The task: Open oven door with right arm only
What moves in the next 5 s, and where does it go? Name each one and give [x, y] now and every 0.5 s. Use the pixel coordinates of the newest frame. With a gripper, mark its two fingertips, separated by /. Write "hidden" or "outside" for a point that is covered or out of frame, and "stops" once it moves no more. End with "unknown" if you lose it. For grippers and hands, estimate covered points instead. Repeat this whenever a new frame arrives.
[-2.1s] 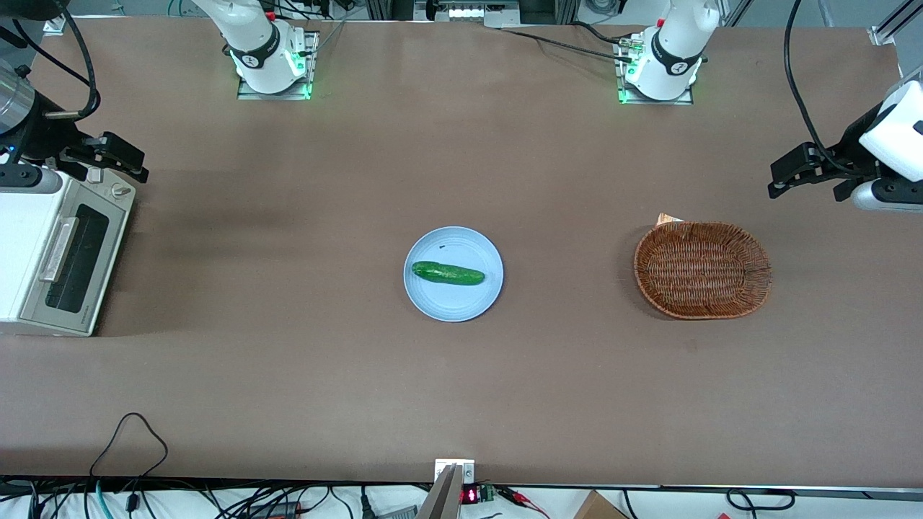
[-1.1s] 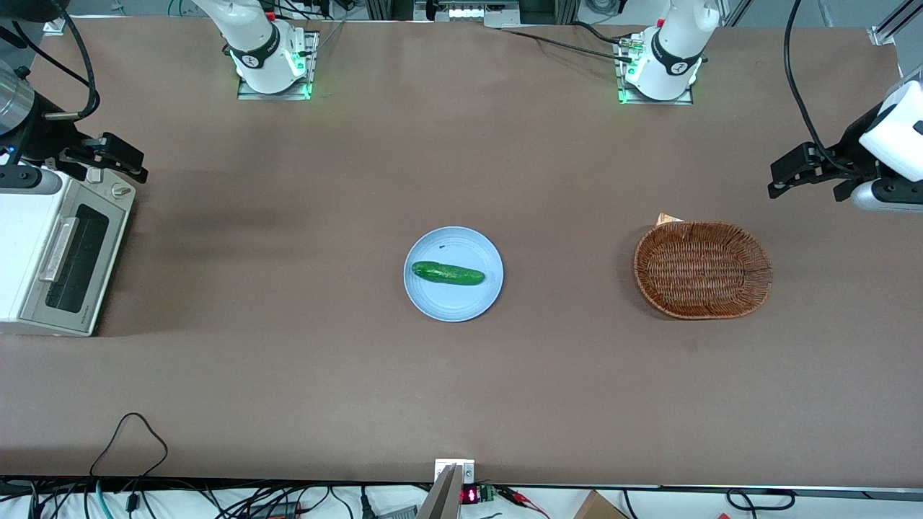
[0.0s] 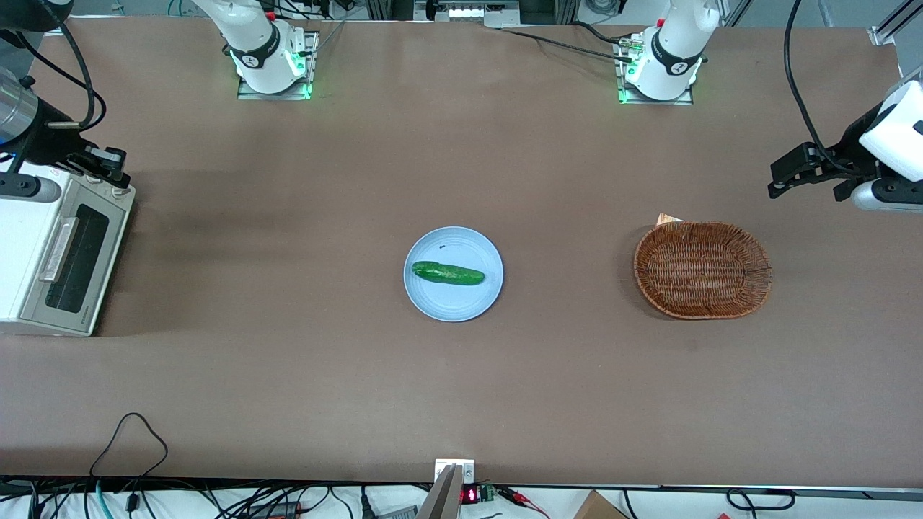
left gripper: [127, 187]/[128, 177] [114, 200]/[118, 189] [88, 237]/[93, 224] [67, 249]/[73, 239] [57, 251]/[67, 245] [55, 251]/[66, 247] [55, 251]/[65, 247] [55, 251]/[64, 248] [55, 251]/[64, 248] [58, 248]/[67, 245] [64, 245]/[73, 242]

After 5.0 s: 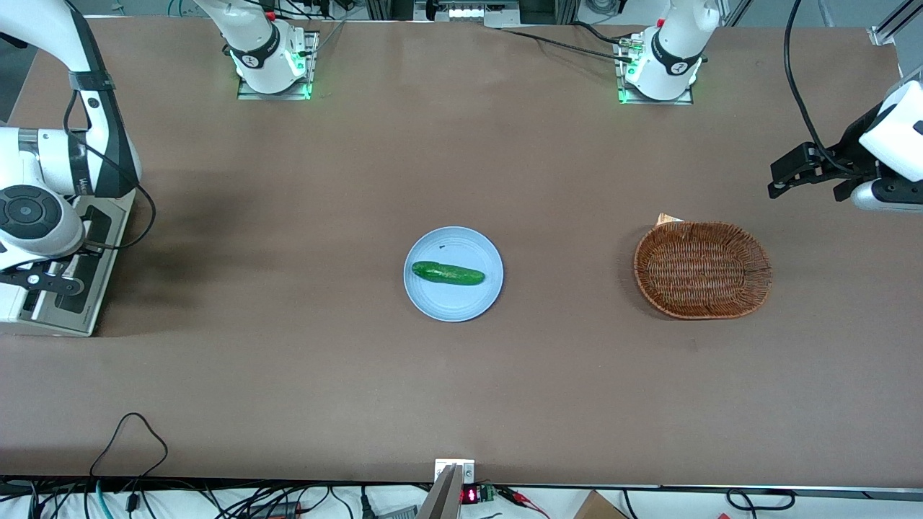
oven door with glass window: [81, 257] [88, 255] [98, 256] [110, 258] [122, 261] [128, 264] [135, 269] stops
left gripper: [64, 245]/[72, 242] [76, 244]/[85, 241] [95, 245]/[103, 242] [116, 249]/[125, 246] [139, 255]/[148, 252] [152, 259]/[161, 256] [165, 268]/[174, 265] [170, 272]/[180, 270] [172, 273]/[183, 270] [175, 265]/[185, 260] [168, 239]/[174, 228]

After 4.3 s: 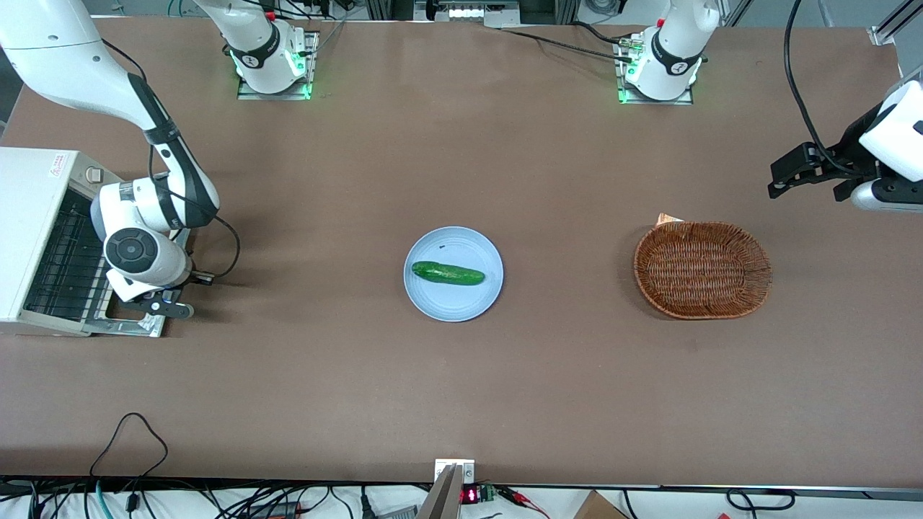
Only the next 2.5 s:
left gripper: [177, 274]/[189, 271] [170, 248]/[178, 239] [163, 222]/[167, 206] [158, 205]/[160, 188] [155, 195]/[157, 180] [152, 185]/[153, 173]

